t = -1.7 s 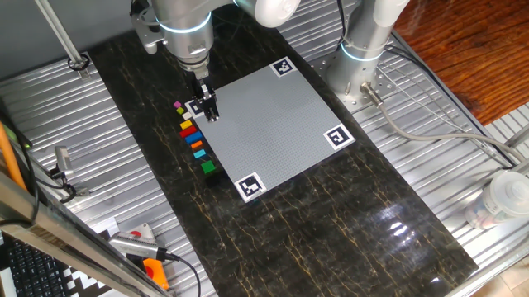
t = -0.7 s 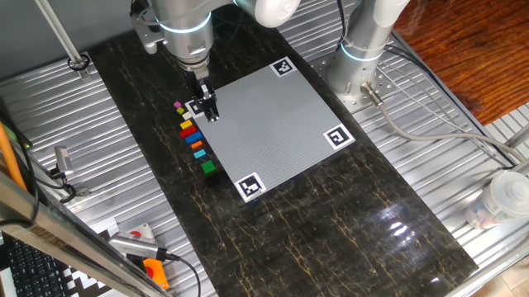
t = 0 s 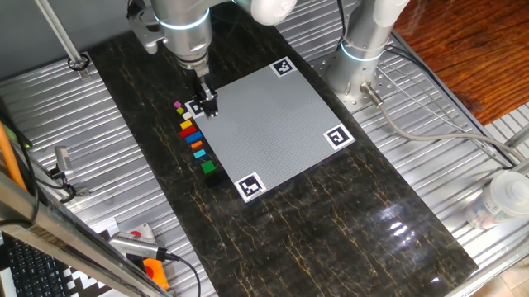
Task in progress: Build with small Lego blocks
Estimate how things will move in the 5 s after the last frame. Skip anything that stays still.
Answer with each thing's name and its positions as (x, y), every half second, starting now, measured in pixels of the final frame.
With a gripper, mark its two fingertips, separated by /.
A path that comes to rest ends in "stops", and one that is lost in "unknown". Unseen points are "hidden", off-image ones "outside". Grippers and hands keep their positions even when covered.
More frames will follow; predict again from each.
gripper: (211, 117)/(196, 98) (208, 113)/(200, 105) (204, 109)/(204, 109) stops

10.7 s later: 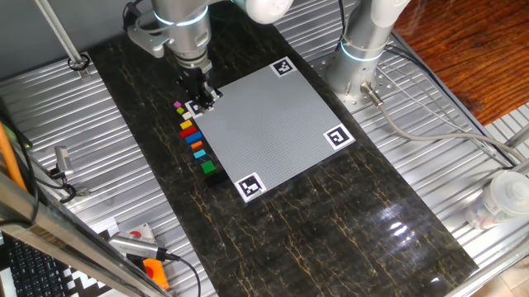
gripper: (204, 110)/(204, 110) (203, 111)/(203, 111) (203, 111)/(203, 111) (201, 108)/(201, 108) (186, 90)/(185, 90) (180, 87)/(175, 84) (177, 93)/(172, 91) (178, 93)/(172, 91) stops

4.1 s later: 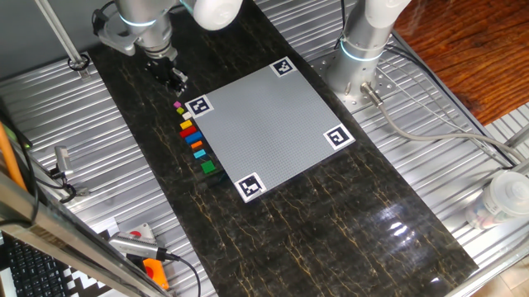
gripper: (177, 93)/(172, 90) (178, 92)/(172, 90) (182, 94)/(171, 89) (183, 98)/(172, 93) (180, 100)/(174, 97) (180, 102)/(174, 99) (182, 104)/(172, 99) (180, 104)/(175, 101) (180, 104)/(175, 102) (179, 104)/(175, 102) (178, 98)/(175, 96)

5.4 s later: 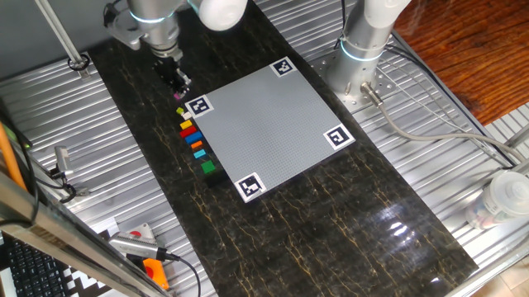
pink Lego brick: (178, 96) (188, 98) (196, 104) (198, 108) (199, 111) (200, 113) (201, 114) (200, 113) (199, 112) (199, 113) (203, 114)
gripper: (179, 95)/(176, 93) (188, 97)/(185, 94) (198, 102)/(195, 100) (201, 108)/(199, 105) (202, 111)/(199, 108) (202, 113)/(199, 110) (203, 115)/(200, 112) (202, 114)/(200, 111) (201, 113)/(199, 110) (201, 113)/(199, 111) (206, 115)/(204, 112)

